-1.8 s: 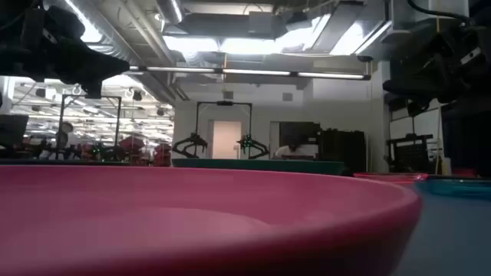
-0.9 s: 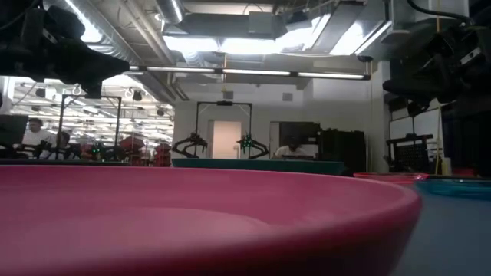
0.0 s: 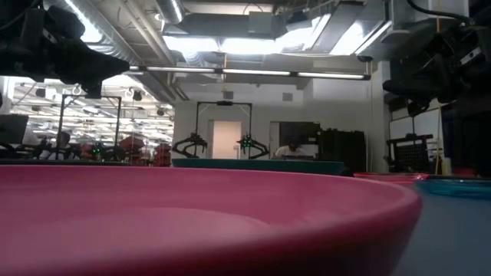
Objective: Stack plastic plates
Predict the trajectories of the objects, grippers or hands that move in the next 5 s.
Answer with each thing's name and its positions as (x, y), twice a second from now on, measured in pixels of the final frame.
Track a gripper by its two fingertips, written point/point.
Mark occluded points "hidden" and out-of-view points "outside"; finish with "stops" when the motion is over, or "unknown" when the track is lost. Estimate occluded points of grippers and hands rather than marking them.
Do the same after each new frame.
robot's left gripper: (128, 66)/(128, 65) (129, 56)/(129, 56) (129, 36)/(129, 35) (140, 52)/(140, 52) (146, 59)/(145, 59) (146, 59)/(145, 59) (146, 59)/(146, 59) (146, 61)/(146, 60) (144, 67)/(144, 67) (143, 72)/(143, 71) (143, 72)/(143, 71)
robot's right gripper: (388, 80)/(388, 81) (388, 75)/(387, 75) (381, 67)/(381, 67) (373, 63)/(373, 64) (349, 77)/(349, 78) (326, 86)/(326, 87) (319, 78)/(319, 79) (282, 84)/(282, 84) (265, 64)/(264, 65) (237, 53)/(237, 54) (217, 82)/(221, 100)

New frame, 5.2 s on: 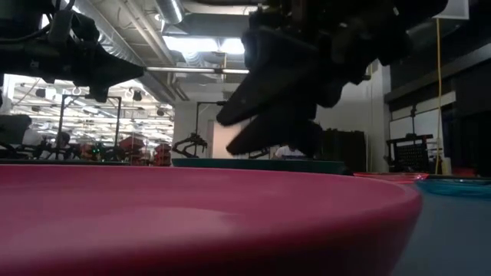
pink plastic plate: (184, 224) (184, 224) (184, 224) (184, 224) (183, 224) (173, 183) (158, 115) (142, 48) (228, 95) (272, 136) (278, 153)
teal plastic plate: (258, 174) (262, 174) (264, 174) (264, 174) (269, 173) (273, 173) stops
robot's right gripper: (216, 104)/(226, 134) (209, 118)/(220, 148) (200, 93)/(216, 120) (211, 148)/(229, 166) (194, 167)/(209, 180) (201, 177)/(201, 178) (188, 140)/(188, 140) (214, 59)/(214, 59) (255, 67)/(255, 67) (271, 114)/(271, 114) (281, 141)/(281, 141)

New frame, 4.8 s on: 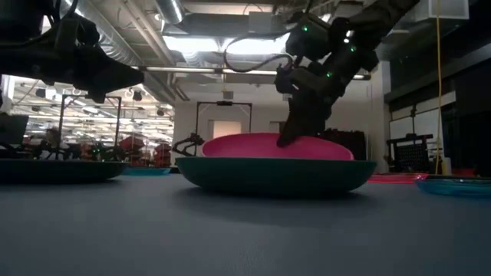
dark green plastic plate: (55, 171) (55, 171) (55, 171) (55, 171) (55, 171) (57, 171) (67, 171) (116, 146) (169, 104) (215, 112) (259, 134)
robot's left gripper: (144, 80)/(143, 77) (144, 82)/(142, 77) (141, 80)/(138, 74) (141, 104)/(136, 100) (102, 135)/(94, 133) (77, 164)/(67, 166) (73, 182)/(65, 187) (98, 147)/(98, 147) (152, 88)/(151, 88) (224, 95)/(223, 96) (253, 143)/(252, 145)
robot's right gripper: (279, 138)/(279, 138) (277, 138)/(278, 140) (273, 116)/(276, 122) (269, 101)/(271, 105) (271, 98)/(273, 103) (273, 101)/(275, 105) (272, 100)/(275, 105) (296, 85)/(293, 92) (348, 63)/(339, 77) (444, 34)/(417, 60) (489, 13)/(449, 46)

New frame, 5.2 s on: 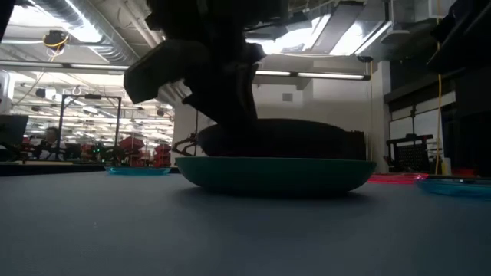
dark green plastic plate: (276, 143) (275, 151) (275, 159) stops
translucent blue plate: (462, 188) (462, 188) (462, 188) (462, 188) (462, 188) (462, 188) (460, 187) (453, 179) (425, 148) (361, 111) (311, 103)
robot's left gripper: (259, 142)/(258, 143) (266, 143)/(265, 144) (263, 135)/(258, 140) (203, 95)/(183, 87) (138, 87)/(107, 74) (133, 77)/(109, 65) (135, 71)/(111, 56) (137, 66)/(112, 50) (132, 41)/(107, 19) (126, 23)/(100, 0) (127, 24)/(102, 2)
robot's right gripper: (479, 19)/(442, 50) (475, 19)/(440, 49) (484, 37)/(447, 62) outside outside outside outside outside (452, 137)/(452, 137) (373, 89)/(373, 89) (313, 85)/(313, 85)

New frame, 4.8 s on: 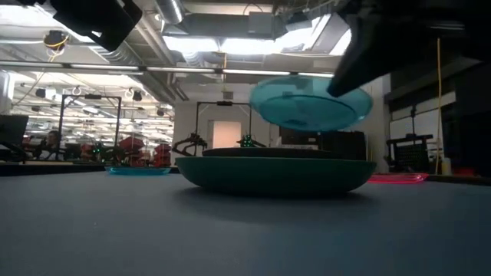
translucent blue plate: hidden hidden hidden hidden hidden hidden hidden hidden hidden (37, 165) (127, 128)
robot's left gripper: (126, 24)/(101, 1) (132, 28)/(110, 8) (132, 28)/(109, 8) (132, 28)/(109, 8) (155, 50)/(129, 26) (25, 60)/outside outside outside outside outside outside
robot's right gripper: (331, 81)/(331, 81) (292, 130)/(292, 130) (287, 148)/(287, 148) (288, 156)/(285, 154) (314, 79)/(301, 82) (353, 34)/(335, 39) (353, 29)/(335, 35) (347, 30)/(331, 35) (347, 30)/(331, 35) (375, 27)/(353, 37) (454, 103)/(422, 104)

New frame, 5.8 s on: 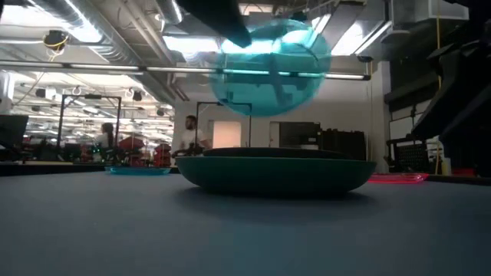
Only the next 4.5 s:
translucent blue plate: (270, 68) (281, 137) (279, 148) hidden hidden hidden hidden hidden hidden hidden
translucent red plate: (391, 178) (391, 178) (391, 178) (391, 178) (391, 178) (391, 178) (391, 178) (392, 178) (382, 172) (357, 157)
robot's left gripper: (248, 49)/(248, 49) (262, 139)/(262, 139) (263, 144)/(260, 147) (202, 81)/(193, 79) (150, 95)/(143, 92) (140, 106)/(133, 104) (141, 96)/(134, 92) stops
robot's right gripper: (447, 127)/(421, 124) (447, 127)/(421, 124) (445, 127)/(419, 123) (412, 60)/(402, 64) (381, 142)/(385, 136) (377, 162)/(382, 156) (376, 165)/(382, 160) (375, 176)/(380, 169) (375, 178)/(375, 178) (351, 154)/(351, 154)

